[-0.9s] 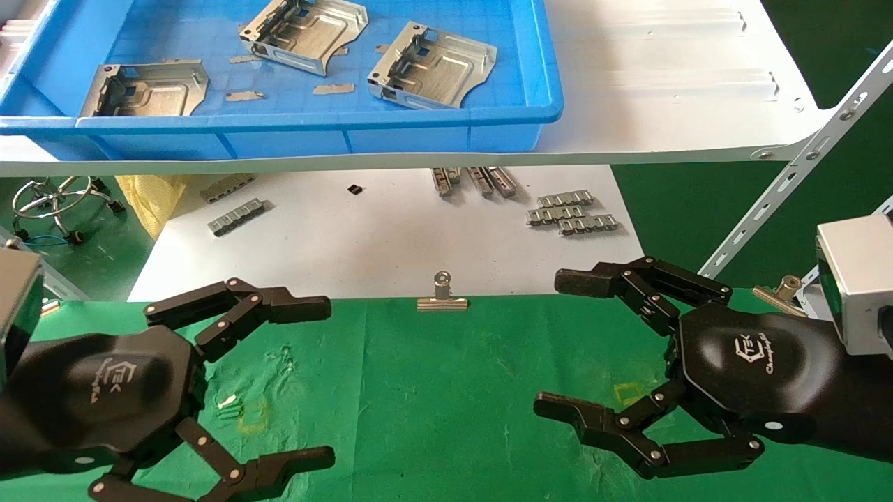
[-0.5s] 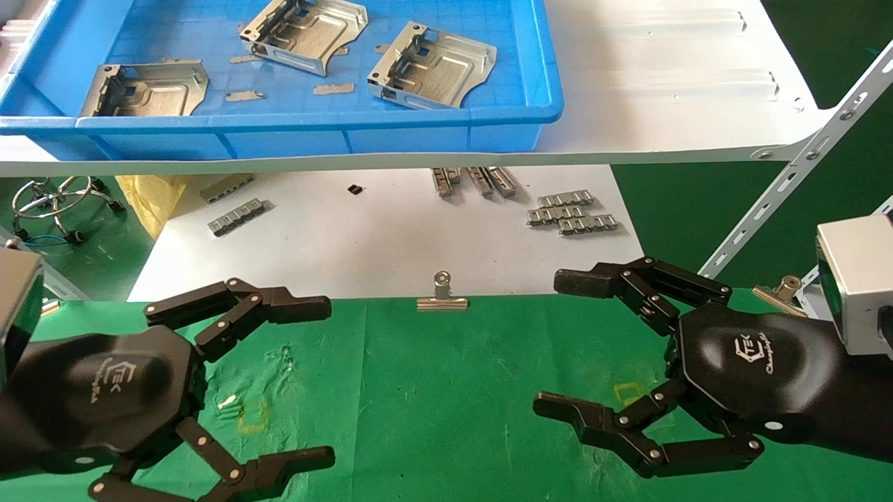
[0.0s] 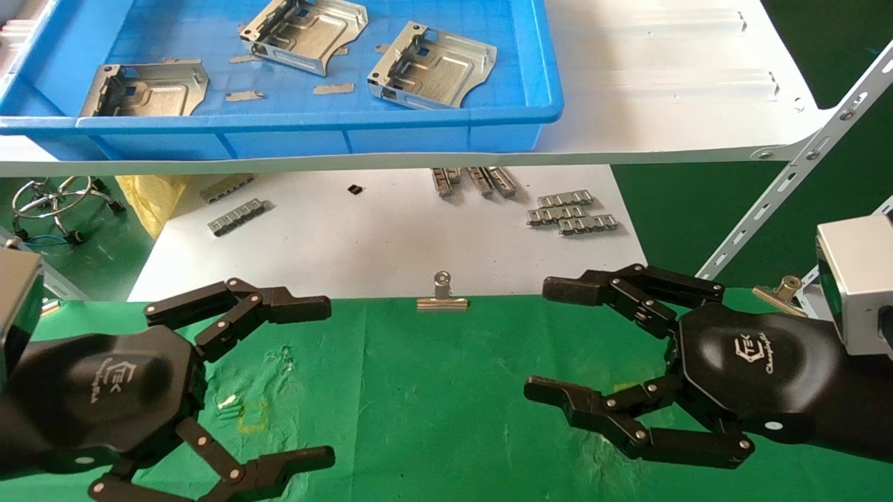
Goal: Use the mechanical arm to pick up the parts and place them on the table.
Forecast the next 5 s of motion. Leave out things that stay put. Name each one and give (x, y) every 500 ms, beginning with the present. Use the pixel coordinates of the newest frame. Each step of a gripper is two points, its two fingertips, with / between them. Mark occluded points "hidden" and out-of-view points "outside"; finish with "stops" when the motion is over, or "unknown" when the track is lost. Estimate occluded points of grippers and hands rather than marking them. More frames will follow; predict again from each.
stamped metal bracket: (304, 29) (304, 29) (304, 29) (304, 29) (304, 29) (304, 29) (306, 30) (307, 18) (333, 15) (325, 130) (289, 277)
robot's left gripper: (330, 438)/(326, 315) (330, 438)/(326, 315) (329, 432)/(325, 309) (347, 197)/(321, 109) outside (311, 2)/outside (299, 2)/outside outside outside (321, 41)/(316, 28) (290, 297)/(290, 285)
robot's right gripper: (537, 387)/(547, 282) (526, 359)/(533, 300) (524, 335)/(525, 320) (524, 331)/(525, 324) (524, 331)/(524, 324) (524, 333)/(525, 322) (525, 353)/(531, 305) (535, 383)/(545, 284) (544, 398)/(554, 276) stops

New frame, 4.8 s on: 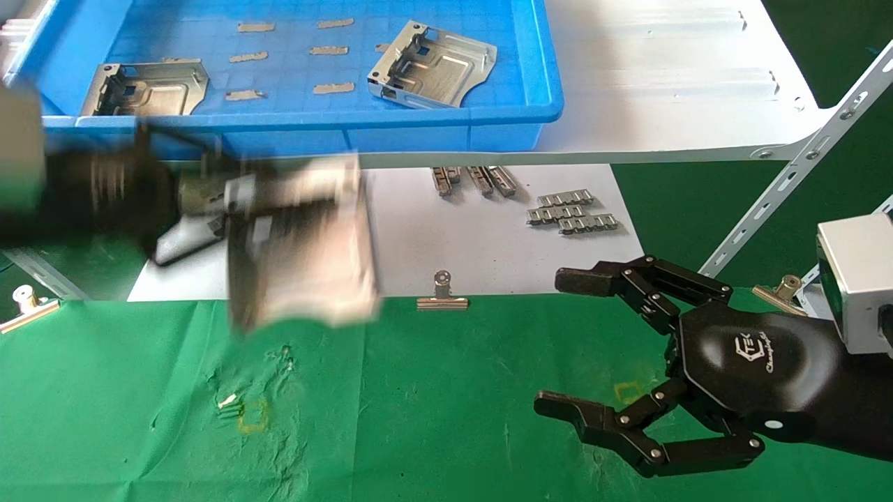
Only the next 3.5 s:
stamped metal bracket: (300, 241) (273, 330) (246, 418) stops
robot's left gripper: (304, 198)/(302, 185) (265, 366)/(267, 356) (263, 378)/(264, 368) (271, 364)/(271, 342) (272, 356)/(264, 309) (284, 359)/(273, 294) (303, 356)/(289, 282) (317, 368)/(304, 281)

